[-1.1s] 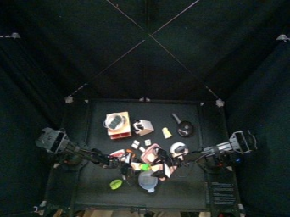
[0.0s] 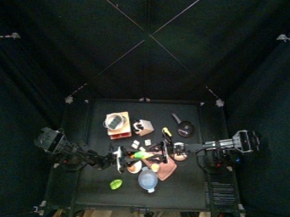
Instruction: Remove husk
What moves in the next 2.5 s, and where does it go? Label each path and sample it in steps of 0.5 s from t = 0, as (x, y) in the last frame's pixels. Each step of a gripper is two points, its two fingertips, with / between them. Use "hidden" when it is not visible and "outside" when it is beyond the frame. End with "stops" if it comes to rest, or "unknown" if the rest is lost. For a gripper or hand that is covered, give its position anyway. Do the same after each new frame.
toy corn with green husk: (142, 155) (144, 151) (145, 150) stops
left gripper: (137, 153)/(137, 158) (141, 148)/(142, 154) (141, 147)/(143, 153) (142, 147)/(143, 152) stops
right gripper: (146, 150)/(146, 159) (147, 148)/(146, 158) (147, 147)/(146, 157) (149, 146)/(147, 155) stops

